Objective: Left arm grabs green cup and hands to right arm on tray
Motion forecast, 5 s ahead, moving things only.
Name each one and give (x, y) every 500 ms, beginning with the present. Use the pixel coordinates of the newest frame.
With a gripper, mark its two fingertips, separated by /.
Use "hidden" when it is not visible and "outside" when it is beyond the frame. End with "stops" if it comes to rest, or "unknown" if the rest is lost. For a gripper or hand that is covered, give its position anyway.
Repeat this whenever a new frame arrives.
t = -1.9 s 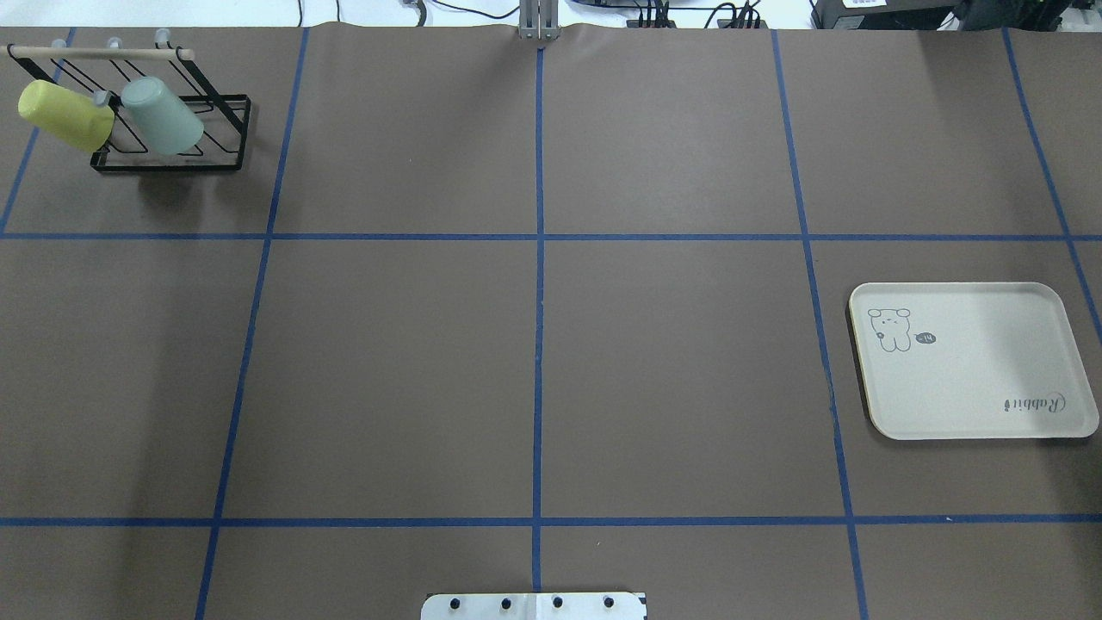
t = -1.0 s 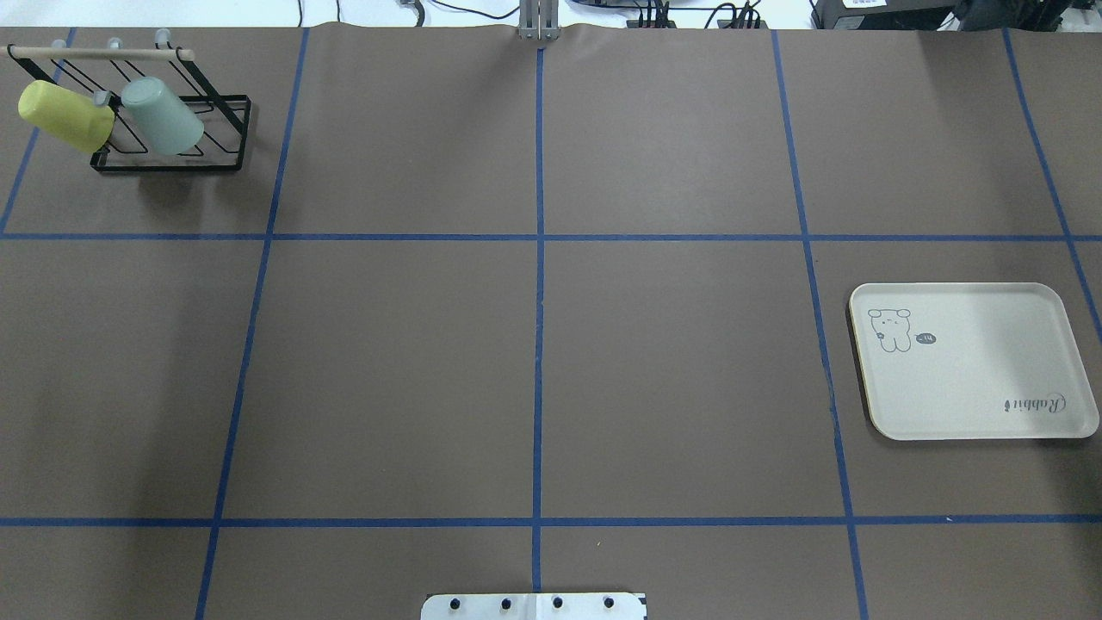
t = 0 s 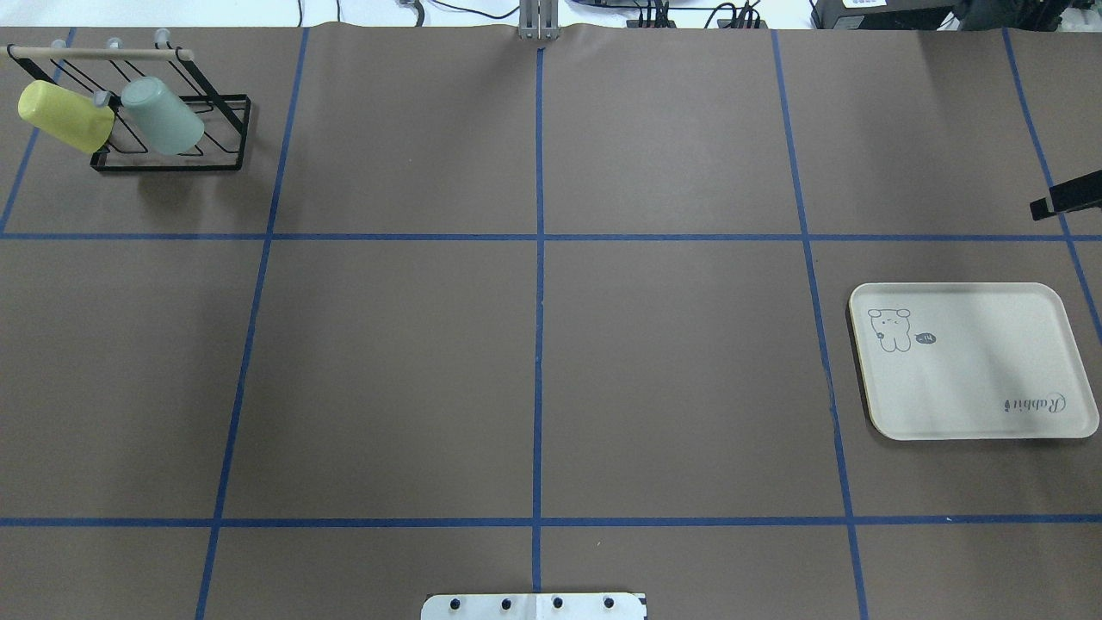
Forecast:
pale green cup: (162, 115) (162, 115) (162, 115) (162, 115) (162, 115) (164, 115) (161, 116) (157, 114) (150, 98) (118, 76) (142, 75)
robot's left gripper: outside (11, 55)/(73, 68) (99, 77)/(157, 87) (119, 93)/(175, 105) (124, 94)/(179, 107) (122, 89)/(177, 105) (122, 89)/(176, 105) (130, 87)/(169, 98) (113, 52)/(153, 64) (82, 41)/(127, 52) (100, 41)/(148, 46)
robot's right gripper: (1033, 212)/(1096, 205) (981, 205)/(1042, 200) (977, 206)/(1038, 200) (977, 206)/(1039, 201) (977, 206)/(1038, 201) (977, 207)/(1038, 201) (977, 207)/(1038, 202) (977, 207)/(1038, 201) (977, 207)/(1039, 202) (972, 203)/(1033, 200) (897, 177)/(954, 189)

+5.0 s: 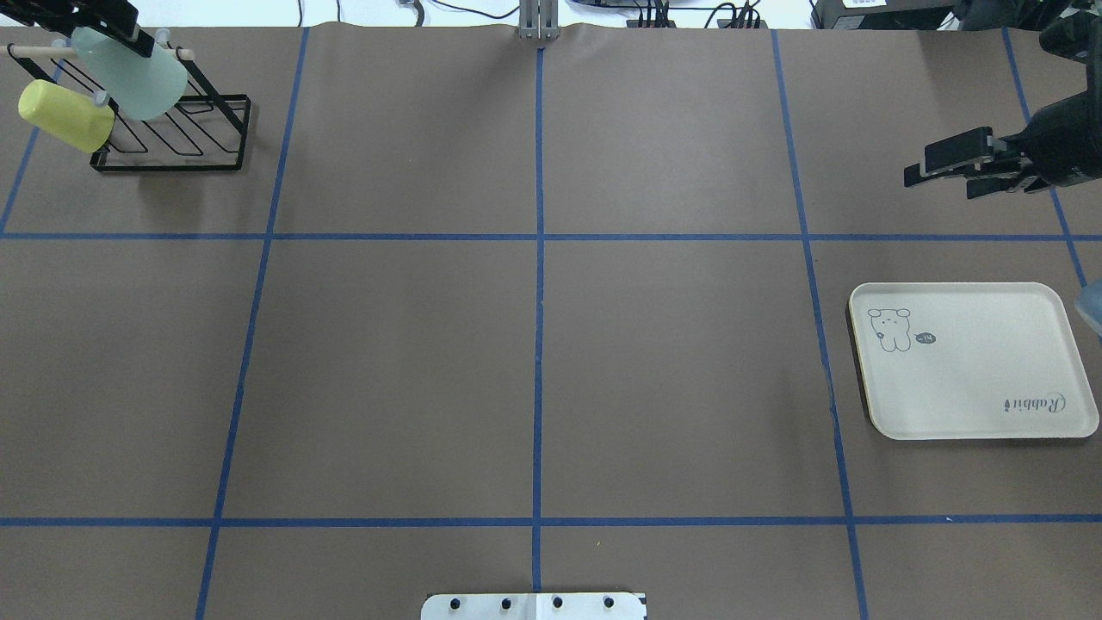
pale green cup: (131, 72) (242, 94) (330, 117) (416, 140) (478, 149) (496, 165) (511, 196) (523, 220) (525, 224) (527, 232) (532, 234)
robot's left gripper: (95, 41)/(143, 47) (204, 68)/(249, 63) (321, 106)/(362, 89) (396, 143)/(433, 121) (445, 133)/(478, 95) (465, 153)/(494, 109) (483, 186)/(512, 145) (493, 206)/(523, 167) (494, 209)/(524, 170) (498, 215)/(528, 177) (500, 221)/(532, 182)
robot's right gripper: (907, 179)/(964, 190) (828, 160)/(872, 183) (749, 161)/(773, 192) (701, 169)/(697, 200) (640, 187)/(614, 222) (625, 184)/(594, 222) (614, 174)/(581, 214) (599, 168)/(570, 205) (583, 175)/(561, 205) (575, 181)/(557, 205) (563, 189)/(558, 196)

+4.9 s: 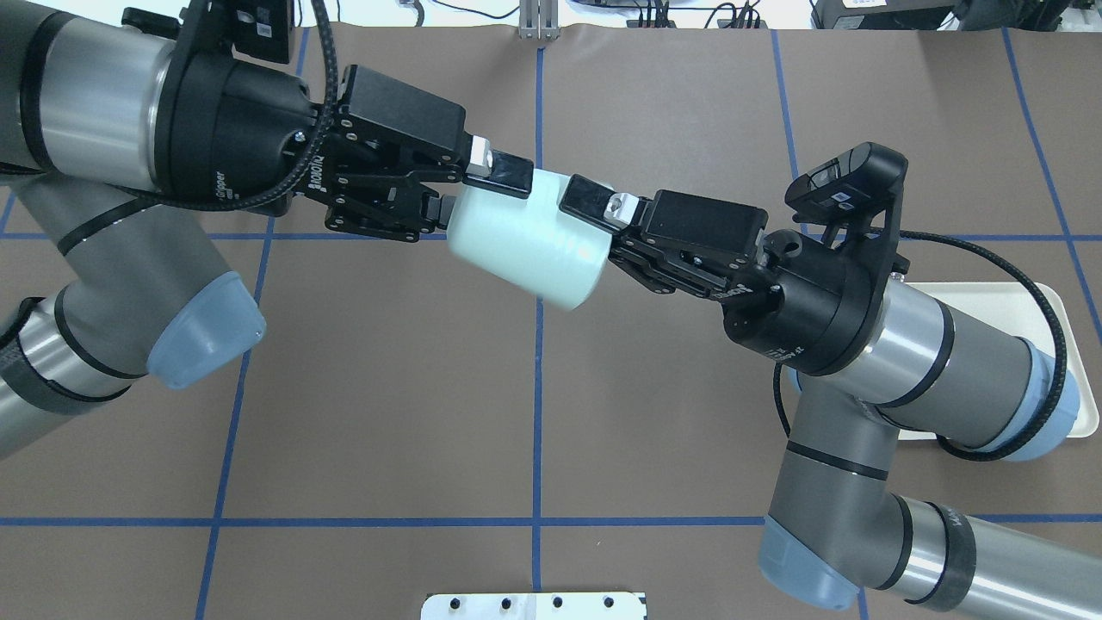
pale green cup: (530, 236) (543, 220) (612, 203) (684, 179) (750, 143) (833, 119) (929, 163) (999, 205) (1050, 246) (1054, 261) (1042, 270)
robot's left gripper: (500, 221)/(532, 182) (485, 226)/(528, 170) (480, 224)/(523, 168) (478, 225)/(521, 173) (453, 223)/(500, 181) (371, 212)/(426, 194) (251, 191)/(310, 193) (86, 171)/(147, 196) outside/(25, 237) outside outside
robot's right gripper: (564, 188)/(558, 197) (566, 188)/(564, 191) (608, 189)/(606, 191) (698, 151)/(697, 153) (758, 110)/(759, 113) (875, 98)/(877, 101) (925, 147)/(928, 149) (969, 188)/(972, 188) (1033, 242)/(1037, 242) (1042, 256)/(1046, 256) (1017, 266)/(1021, 266)

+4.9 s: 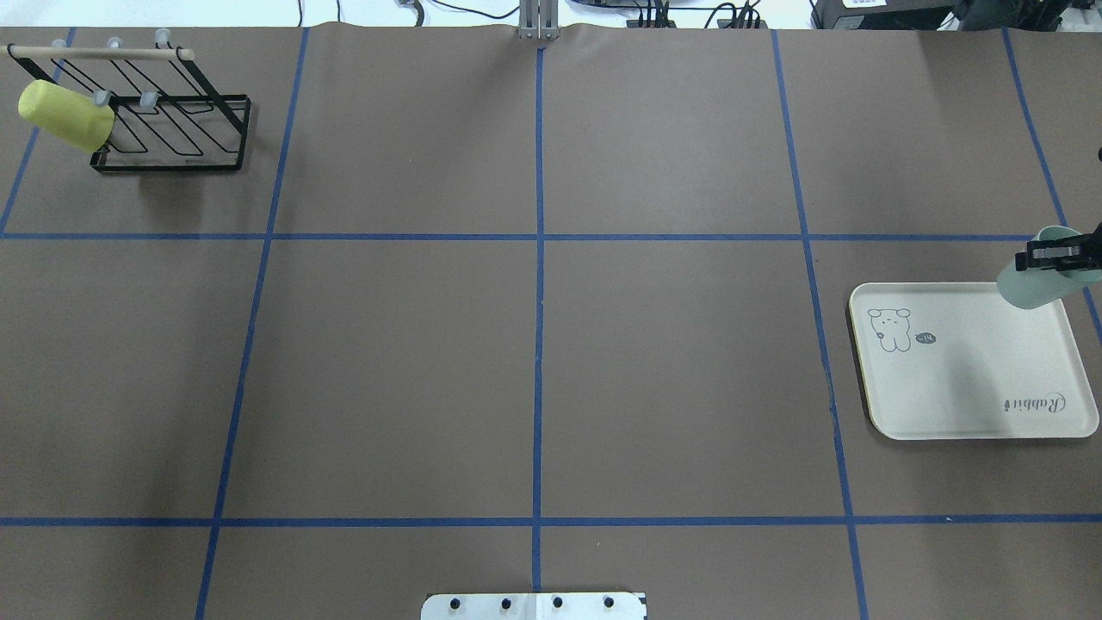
pale green cup: (1043, 267) (1025, 300) (1003, 326) (986, 343) stops
robot's right gripper: (1019, 263)/(1023, 262) (999, 299)/(1003, 299) (971, 327)/(975, 327) (951, 331)/(995, 333) (988, 298)/(1060, 295) (1091, 263)/outside outside outside outside outside outside

